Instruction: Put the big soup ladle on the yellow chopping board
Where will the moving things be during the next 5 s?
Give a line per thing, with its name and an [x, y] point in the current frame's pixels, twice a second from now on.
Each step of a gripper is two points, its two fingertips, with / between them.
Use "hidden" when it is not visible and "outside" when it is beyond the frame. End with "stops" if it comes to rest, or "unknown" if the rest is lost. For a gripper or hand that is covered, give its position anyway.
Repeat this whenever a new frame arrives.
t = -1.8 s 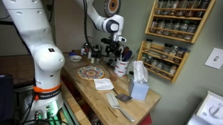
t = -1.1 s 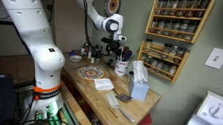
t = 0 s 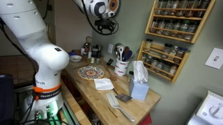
gripper: [111, 35]/[103, 34] [111, 35]/[103, 34] [111, 35]/[103, 34] [111, 35]/[103, 34] [111, 35]/[103, 34] [110, 35]/[102, 36] [112, 35]/[104, 37] [108, 33]/[101, 37] [109, 33]/[103, 38] [109, 34]/[104, 40] [110, 34]/[105, 40]

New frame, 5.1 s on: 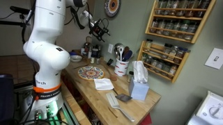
big metal soup ladle: [119, 57] [119, 57] [119, 57] [119, 57] [119, 57] [119, 57] [119, 57] [119, 56] [120, 55] [120, 54] [120, 51]
gripper: [110, 36]/[105, 42] [111, 39]/[108, 46] [110, 39]/[108, 45] [112, 40]/[111, 45] [115, 39]/[114, 45] [116, 39]/[115, 45] [116, 39]/[116, 45] [117, 38]/[118, 45] [119, 40]/[119, 43] [119, 39]/[119, 41] [119, 37]/[119, 37]

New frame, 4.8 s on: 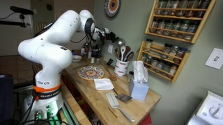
big metal soup ladle: [120, 52] [121, 49] [122, 46] [123, 42] [123, 38] [123, 34] [123, 30] [123, 28] [123, 27] [118, 29] [113, 30]
gripper: [119, 38]/[119, 39] [119, 35]/[120, 36] [121, 30]/[121, 31] [122, 26]/[122, 27] [123, 21]/[123, 22] [124, 17]/[124, 18] [124, 13]/[125, 14] [124, 11]/[125, 12] [123, 10]/[124, 11] [123, 11]/[123, 11] [120, 14]/[120, 14]

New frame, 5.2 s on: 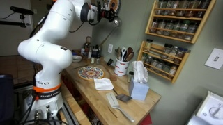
big metal soup ladle: [111, 31] [107, 38] [103, 45] [101, 49] [99, 51] [98, 54] [94, 57] [91, 61] [88, 64] stops
gripper: [118, 16]/[118, 17] [116, 26]/[116, 26] [115, 36]/[115, 36] [114, 44]/[114, 44] [114, 44]/[114, 44] [113, 49]/[112, 49] [106, 58]/[105, 58] [102, 64]/[102, 64] [102, 66]/[102, 66] stops

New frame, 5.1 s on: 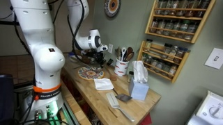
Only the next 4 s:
big metal soup ladle: [87, 65] [87, 67] [87, 70] stops
gripper: [103, 68]/[102, 68] [105, 69]/[104, 69] [104, 71]/[103, 71] [106, 71]/[101, 70] [107, 72]/[100, 69] [105, 70]/[98, 67] [109, 64]/[103, 62] [111, 55]/[103, 54] [107, 54]/[98, 51]

